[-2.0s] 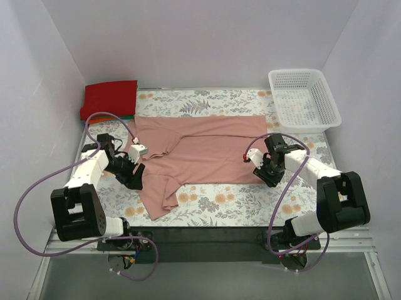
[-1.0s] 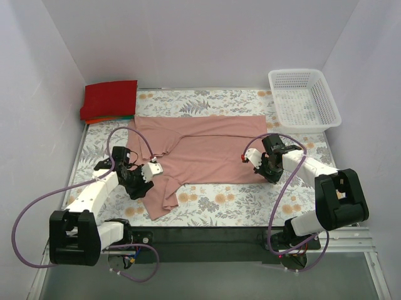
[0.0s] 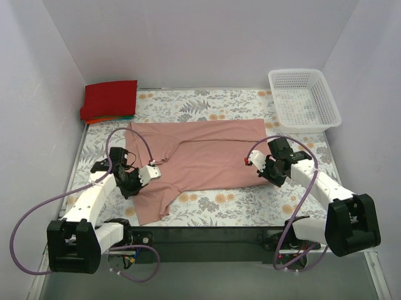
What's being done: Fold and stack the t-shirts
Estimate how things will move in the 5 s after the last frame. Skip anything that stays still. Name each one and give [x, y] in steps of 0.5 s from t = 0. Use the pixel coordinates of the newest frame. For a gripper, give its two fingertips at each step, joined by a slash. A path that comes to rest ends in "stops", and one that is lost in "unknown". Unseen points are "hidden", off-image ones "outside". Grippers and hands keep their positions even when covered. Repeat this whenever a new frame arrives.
pink t-shirt: [191, 161] [193, 154] [194, 148] [194, 145] stops
robot's left gripper: [139, 200]/[139, 200] [138, 174]/[138, 174] [140, 152]/[140, 152] [142, 144]/[142, 144] [142, 144]/[142, 144] [138, 143]/[143, 143] [126, 164]/[134, 160] [128, 170]/[136, 166] [129, 168]/[136, 164] stops
robot's right gripper: [273, 182]/[273, 182] [273, 167]/[273, 167] [273, 149]/[273, 149] [270, 140]/[270, 140] [268, 137]/[268, 137] [265, 139]/[270, 130] [266, 150]/[272, 144] [265, 157]/[272, 153] [265, 156]/[273, 153] [264, 154]/[271, 152] [267, 154]/[270, 153]

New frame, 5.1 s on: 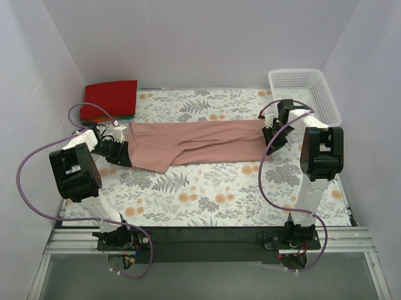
robot's left gripper: [131, 167]/[135, 165] [133, 166]/[133, 166] [132, 167]/[132, 167] [130, 171]/[134, 168] [130, 166]/[136, 161] [152, 180]/[160, 178] [164, 179]/[171, 178] [166, 175]/[166, 175] [167, 175]/[172, 174] [167, 173]/[167, 173] [172, 133]/[178, 133]
robot's right gripper: [268, 154]/[268, 153] [270, 152]/[270, 152] [274, 157]/[274, 157] [271, 157]/[276, 156] [260, 149]/[263, 148] [243, 155]/[245, 153] [243, 154]/[245, 153] [244, 154]/[245, 154] [244, 155]/[245, 155] [245, 157]/[246, 157] [246, 161]/[247, 160]

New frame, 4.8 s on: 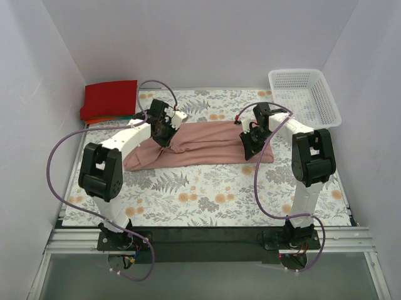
pink t-shirt: [197, 144] [197, 144] [197, 144] [197, 144] [197, 144] [197, 144] [197, 144] [197, 144] [197, 145] [199, 153] [211, 150]
robot's left gripper: [172, 148]/[172, 148] [163, 131]/[171, 130] [148, 162]/[157, 158] [151, 164]/[159, 160] [154, 155]/[157, 154] [155, 152]/[155, 152] [152, 132]/[152, 132] [146, 126]/[150, 124] [144, 147]/[148, 144] [147, 162]/[152, 160] [162, 132]/[167, 130]
robot's right gripper: [246, 159]/[247, 158] [246, 161]/[247, 160] [245, 161]/[247, 160] [245, 161]/[247, 160] [245, 161]/[247, 160] [245, 161]/[247, 160] [246, 161]/[247, 160] [246, 161]/[247, 160] [248, 160]/[249, 159] [246, 182]/[246, 181] [246, 167]/[246, 166]

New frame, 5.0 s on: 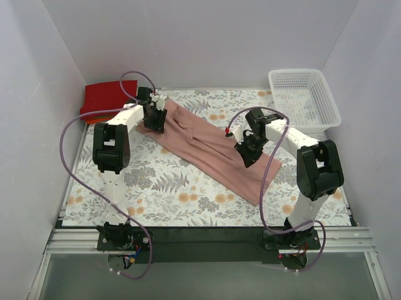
pink t-shirt: [211, 150] [206, 165] [203, 174] [201, 177] [199, 178] [197, 178] [195, 179] stops
robot's left gripper: [162, 132]/[167, 130] [165, 127]/[171, 124] [168, 136]/[173, 132] [180, 143]/[185, 140] [184, 143]/[189, 139] [187, 130]/[194, 128] [202, 146]/[209, 148] [205, 151]/[212, 153] [208, 148]/[214, 150] [211, 146]/[212, 146] [213, 146]/[213, 146]
robot's right gripper: [246, 167]/[247, 165] [241, 182]/[241, 181] [199, 212]/[198, 210] [210, 191]/[211, 190] [200, 212]/[200, 211] [219, 119]/[221, 118] [217, 127]/[220, 126] [215, 125]/[218, 124] stops

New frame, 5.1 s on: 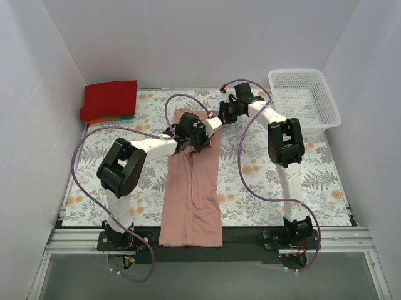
pink t-shirt: [194, 179] [194, 179] [194, 179] [194, 179] [194, 179] [199, 161] [197, 151] stops
robot's left gripper: [212, 147]/[212, 147] [214, 151]/[214, 151] [211, 158]/[216, 158] [179, 134]/[184, 131] [182, 151]/[187, 148] [187, 136]/[190, 133] [183, 125]/[187, 121] [168, 142]/[177, 140] [169, 203]/[174, 212] [173, 203]/[177, 213] [174, 209]/[176, 217]
robot's right gripper: [216, 124]/[216, 124] [219, 119]/[219, 119] [219, 118]/[222, 118] [215, 127]/[216, 126] [211, 153]/[211, 153] [214, 129]/[214, 129] [215, 120]/[218, 119] [218, 142]/[221, 137] [223, 204]/[222, 198] [221, 210]/[220, 203] [219, 207]/[218, 202]

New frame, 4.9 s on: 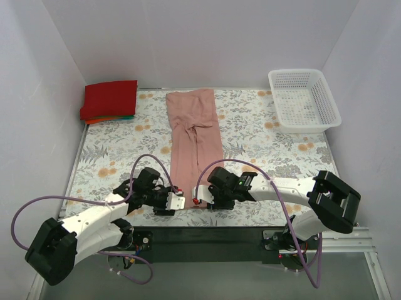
pink t-shirt: [196, 150] [196, 150] [197, 156] [196, 149] [196, 142] [196, 137] [196, 135] [196, 135] [196, 135] [196, 135] [196, 127]
robot's left gripper: [174, 207]/[177, 216] [175, 213]/[175, 213] [172, 218]/[172, 218] [175, 204]/[175, 204] [178, 160]/[178, 160] [179, 142]/[179, 142] [172, 132]/[179, 136] [175, 161]/[181, 167] [176, 176]/[182, 183] [178, 178]/[178, 178] [178, 154]/[178, 154]
robot's right gripper: [219, 208]/[219, 202] [216, 207]/[216, 207] [220, 217]/[220, 217] [219, 200]/[219, 200] [218, 163]/[218, 163] [217, 138]/[217, 138] [216, 135]/[218, 126] [214, 164]/[214, 156] [217, 176]/[217, 169] [217, 171]/[217, 171] [217, 149]/[217, 149]

